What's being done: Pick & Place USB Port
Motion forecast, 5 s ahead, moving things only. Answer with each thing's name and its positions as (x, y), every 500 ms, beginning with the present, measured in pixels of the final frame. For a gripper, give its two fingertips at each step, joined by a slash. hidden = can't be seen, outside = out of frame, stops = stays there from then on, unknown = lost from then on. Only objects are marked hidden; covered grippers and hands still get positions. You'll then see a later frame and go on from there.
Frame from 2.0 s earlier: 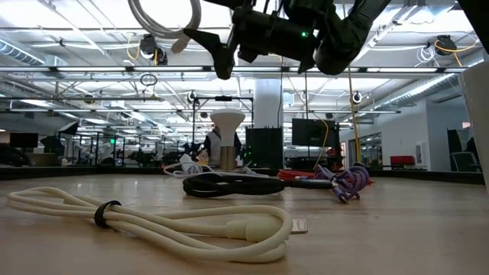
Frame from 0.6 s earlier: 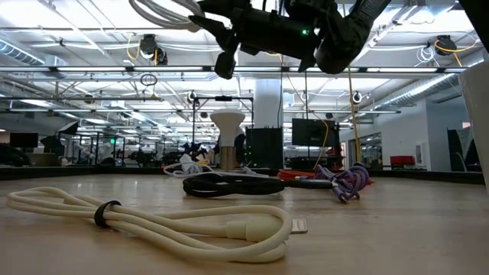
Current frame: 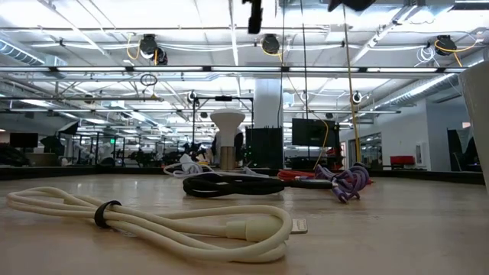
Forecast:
robot's left gripper: outside outside outside outside outside (202, 11)/outside outside outside outside outside outside
robot's right gripper: outside outside outside outside outside outside outside outside outside outside/(275, 9) outside/(264, 2)

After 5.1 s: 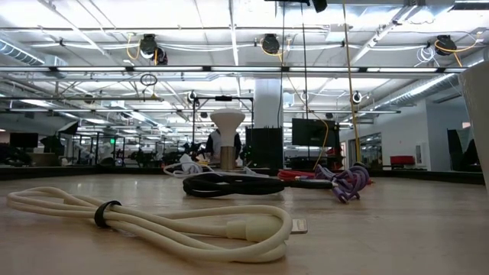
tan cup: hidden hidden hidden hidden (5, 73) (5, 78) (5, 88) (7, 104) stops

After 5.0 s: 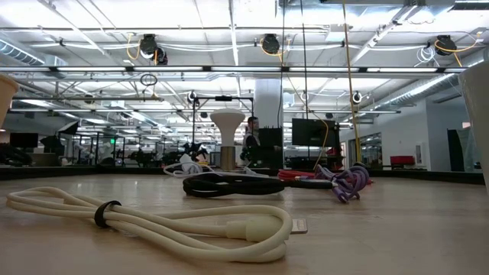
red cable: (324, 177) (324, 177) (324, 177) (324, 177) (324, 177) (324, 177) (386, 95) (436, 8) hidden hidden hidden
robot's left gripper: outside (192, 79)/(215, 64) (211, 70)/(231, 52) (192, 10)/outside (185, 10)/outside (184, 9)/outside (184, 9)/outside (181, 14)/outside stops
robot's right gripper: outside outside/(327, 29) (354, 92)/(363, 92) (324, 142)/(335, 142) (330, 181)/(338, 178) (331, 186)/(334, 185) (350, 124)/(350, 125) outside outside outside outside

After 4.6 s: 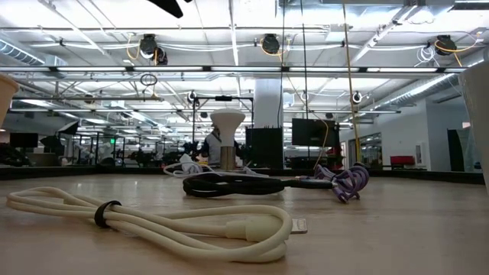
purple cable: (339, 183) (339, 183) (339, 183) (339, 183) (339, 183) (339, 184) (339, 185) (346, 116) (353, 25) hidden hidden
robot's left gripper: (182, 15)/(191, 0) (182, 14)/outside (181, 13)/outside (181, 8)/outside outside outside outside outside outside (174, 4)/outside (176, 9)/outside
robot's right gripper: outside outside (432, 50)/(429, 59) (306, 130)/(322, 142) (338, 162)/(356, 171) (317, 157)/(333, 166) (325, 182)/(342, 193) (315, 172)/(315, 172) outside outside outside

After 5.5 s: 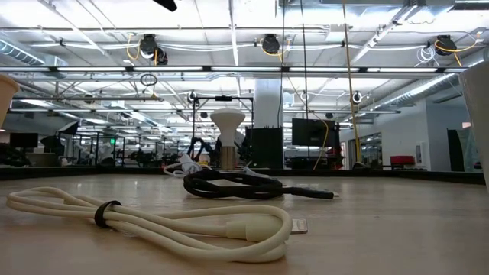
black cable: (249, 186) (249, 186) (249, 186) (249, 186) (249, 186) (249, 186) (249, 186) (264, 187) (282, 188) (255, 130) (211, 36)
robot's left gripper: (176, 9)/outside (176, 9)/outside (175, 7)/outside (145, 30)/(153, 18) (111, 96)/(109, 91) (167, 145)/(183, 127) (183, 155)/(200, 136) (208, 170)/(226, 148) (211, 196)/(227, 186) (223, 175)/(224, 174) (193, 40)/(194, 40)
robot's right gripper: outside outside (393, 30)/(384, 41) (311, 85)/(308, 93) (299, 102)/(304, 106) outside/(282, 9) outside outside outside outside outside

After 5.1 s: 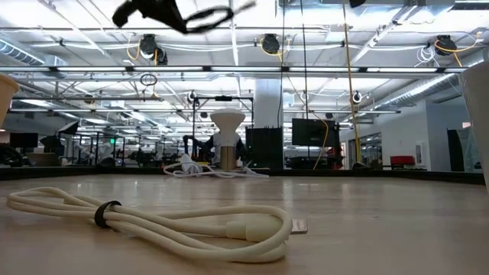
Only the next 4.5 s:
black cable: (202, 17) (191, 2) (185, 1) hidden hidden hidden hidden hidden hidden hidden
robot's left gripper: (185, 30)/(186, 29) (193, 3)/(193, 2) (192, 6)/(193, 5) (187, 3)/outside outside outside outside outside outside outside

